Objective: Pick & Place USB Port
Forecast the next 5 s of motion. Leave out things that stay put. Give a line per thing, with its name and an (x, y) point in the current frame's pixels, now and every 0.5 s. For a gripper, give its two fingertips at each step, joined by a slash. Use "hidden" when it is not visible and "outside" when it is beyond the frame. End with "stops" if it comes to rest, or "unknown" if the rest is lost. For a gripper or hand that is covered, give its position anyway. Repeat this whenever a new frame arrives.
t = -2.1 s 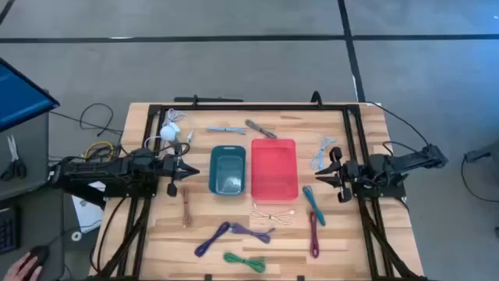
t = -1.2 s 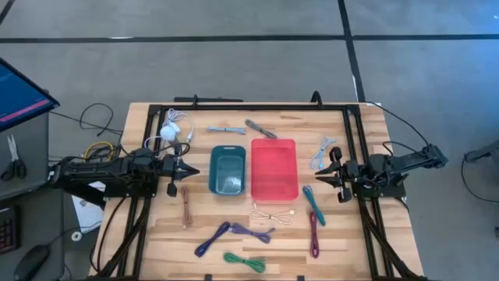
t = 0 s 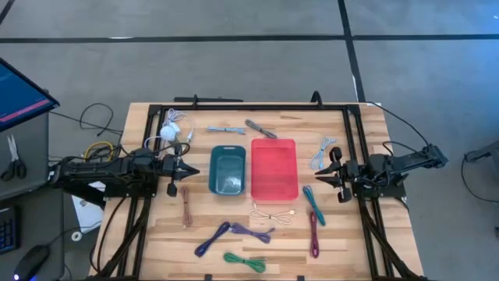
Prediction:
robot's left gripper: (200, 172)/(199, 173) (200, 172)/(199, 173) (200, 172)/(199, 172) (200, 172)/(199, 172) (200, 172)/(199, 172) (198, 166)/(197, 167) (198, 162)/(198, 163) (198, 161)/(198, 162) (202, 150)/(202, 151) (210, 141)/(210, 142) (210, 141)/(210, 142)
robot's right gripper: (315, 177)/(315, 174) (315, 177)/(315, 174) (315, 177)/(315, 174) (315, 177)/(315, 174) (315, 177)/(315, 174) (317, 175)/(316, 172) (318, 166)/(318, 163) (319, 166)/(318, 163) (321, 154)/(321, 151) (325, 143)/(326, 140) (329, 143)/(331, 141)

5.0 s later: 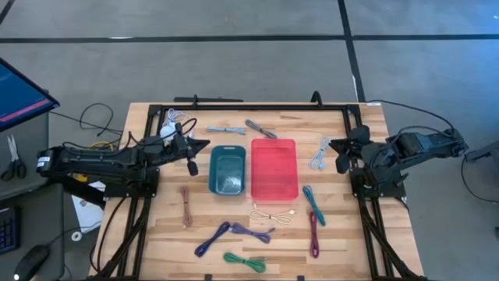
light blue coiled USB cable: (322, 153) (322, 153) (322, 153) (322, 153) (322, 153) (322, 153) (322, 153) (322, 153) (320, 151) (312, 140) (302, 139)
robot's right gripper: (329, 143)/(331, 141) (326, 144)/(328, 141) (324, 149)/(326, 147) (323, 150)/(331, 147) (316, 154)/(326, 151) (310, 156)/(318, 152) (311, 160)/(318, 157) (315, 161)/(318, 160) (317, 159)/(317, 159) (314, 143)/(314, 143) (304, 145)/(304, 145)

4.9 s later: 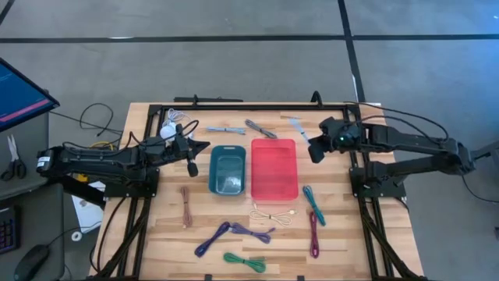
light blue coiled USB cable: (305, 136) (291, 151) (278, 167) (275, 174) (273, 179) stops
robot's right gripper: (307, 141)/(307, 141) (290, 160)/(290, 160) (281, 172)/(281, 172) (278, 179)/(278, 179) (277, 181)/(278, 180) (273, 184)/(274, 182) (265, 157)/(266, 154) (264, 129)/(266, 126) (260, 113)/(262, 111) (264, 108)/(266, 106) (270, 117)/(271, 115)

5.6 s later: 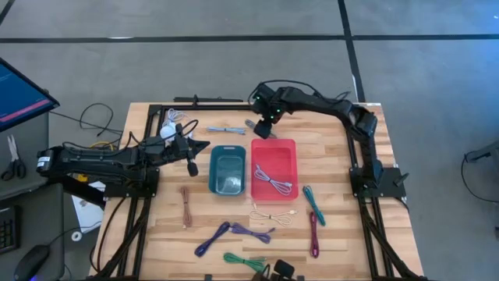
robot's right gripper: (260, 128)/(263, 122) (259, 130)/(263, 124) (259, 135)/(262, 129) (258, 136)/(261, 132) (258, 134)/(258, 133) (251, 119)/(251, 119) (248, 125)/(251, 120) (251, 135)/(255, 129) (253, 138)/(256, 132) (254, 138)/(256, 133) (257, 136)/(258, 134)

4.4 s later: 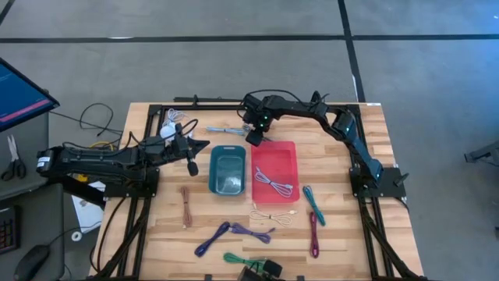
gray coiled cable: (257, 133) (259, 133) (260, 134) (256, 123) (254, 109) (259, 102) (263, 126) (272, 145) (262, 159) (240, 166) (232, 166)
robot's right gripper: (253, 139)/(256, 133) (256, 136)/(258, 134) (259, 136)/(259, 136) (259, 133)/(259, 133) (253, 106)/(253, 106) (260, 99)/(260, 99) (266, 125)/(266, 125) (274, 146)/(274, 146) (264, 157)/(264, 157) (236, 167)/(236, 167) (229, 167)/(229, 167)

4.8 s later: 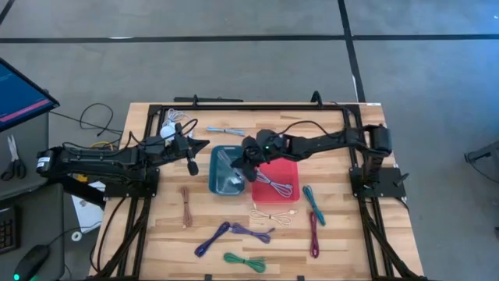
robot's left gripper: (210, 141)/(210, 142) (210, 141)/(210, 142) (210, 141)/(210, 142) (210, 141)/(210, 142) (210, 141)/(210, 142) (210, 141)/(210, 142) (210, 141)/(210, 142) (210, 141)/(210, 141) (207, 129)/(208, 129) (208, 111)/(208, 111) (212, 107)/(212, 107)
robot's right gripper: (230, 165)/(230, 165) (232, 164)/(232, 164) (233, 162)/(234, 161) (230, 161)/(232, 155) (246, 140)/(247, 135) (267, 145)/(268, 142) (288, 147)/(289, 143) (298, 154)/(299, 150) stops

